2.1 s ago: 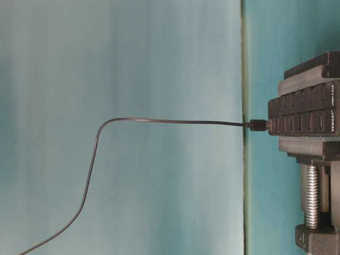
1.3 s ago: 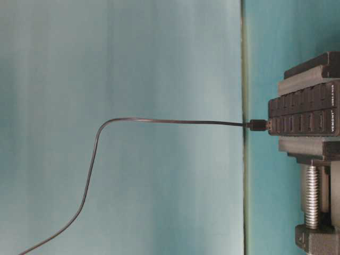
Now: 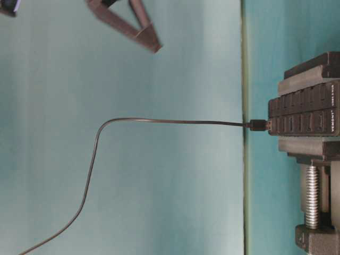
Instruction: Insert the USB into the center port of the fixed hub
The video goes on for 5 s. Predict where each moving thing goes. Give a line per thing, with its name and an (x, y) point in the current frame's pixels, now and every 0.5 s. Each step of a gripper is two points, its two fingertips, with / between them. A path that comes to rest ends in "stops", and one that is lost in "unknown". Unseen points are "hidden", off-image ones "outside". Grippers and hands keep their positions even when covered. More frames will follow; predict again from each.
robot's right gripper: (154, 48)/(154, 48) (177, 70)/(177, 70) (210, 91)/(210, 91) (230, 106)/(230, 106) (243, 108)/(243, 108) (239, 114)/(235, 114) (254, 125)/(230, 125) (258, 134)/(235, 132) (254, 136)/(240, 135) (255, 134)/(244, 133) (252, 132)/(248, 132)

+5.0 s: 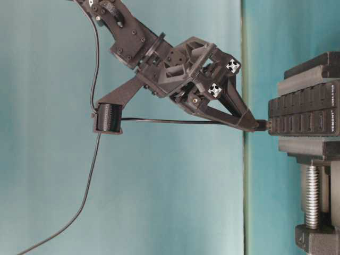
black USB plug with cable: (259, 125) (250, 125) (246, 124) (248, 123) (253, 123) (256, 123) (263, 123) (267, 125) (269, 125) (272, 125) (275, 124)
robot's right gripper: (252, 132)/(248, 132) (245, 131)/(243, 130) (232, 131)/(229, 131) (233, 134)/(230, 133) (240, 132)/(238, 131) (243, 132)/(241, 132) (252, 132)/(249, 132) (256, 133)/(253, 133) (257, 134)/(254, 134) (260, 135)/(258, 134) (264, 132)/(261, 132)

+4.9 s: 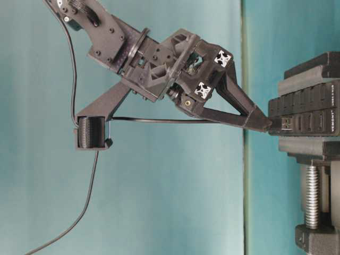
black USB plug with cable: (275, 124) (275, 125) (274, 124) (271, 117) (271, 125) (273, 122) (274, 124) (274, 127) (276, 126) (279, 124) (281, 124)
robot's right gripper: (264, 133)/(261, 132) (267, 134)/(264, 133) (269, 125)/(265, 125) (261, 124)/(258, 124) (261, 132)/(258, 131) (265, 128)/(262, 128) (260, 134)/(257, 134) (267, 133)/(264, 133) (269, 124)/(265, 124) (275, 125)/(272, 125) (280, 124)/(277, 125)

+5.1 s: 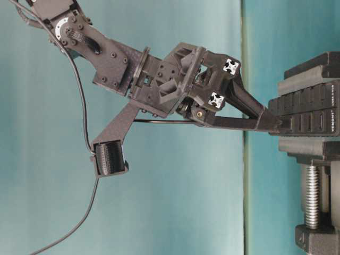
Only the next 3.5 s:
robot's right gripper: (281, 124)/(278, 125) (284, 126)/(280, 126) (282, 127)/(279, 127) (279, 135)/(271, 135) (258, 141)/(235, 139) (251, 123)/(229, 124) (229, 112)/(211, 114) (212, 101)/(197, 105)

